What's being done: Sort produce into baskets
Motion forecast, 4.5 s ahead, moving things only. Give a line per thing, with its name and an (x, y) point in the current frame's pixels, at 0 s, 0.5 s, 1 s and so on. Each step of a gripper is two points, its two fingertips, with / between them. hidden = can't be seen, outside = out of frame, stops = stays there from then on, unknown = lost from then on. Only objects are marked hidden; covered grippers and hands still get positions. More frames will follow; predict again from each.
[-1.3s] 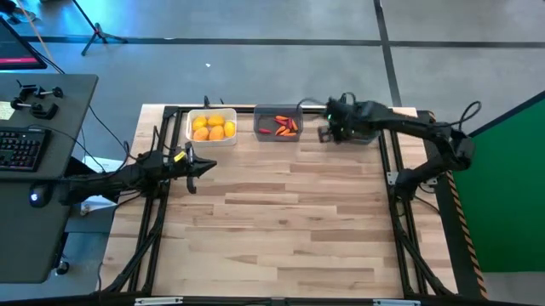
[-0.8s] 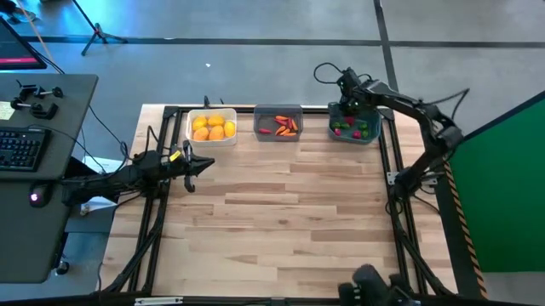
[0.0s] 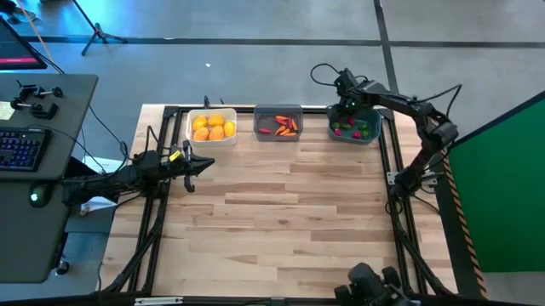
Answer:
robot's right gripper: (339, 115)/(346, 113) (329, 114)/(329, 114) (332, 142)/(332, 142) (344, 147)/(344, 147) (343, 154)/(343, 154) stops

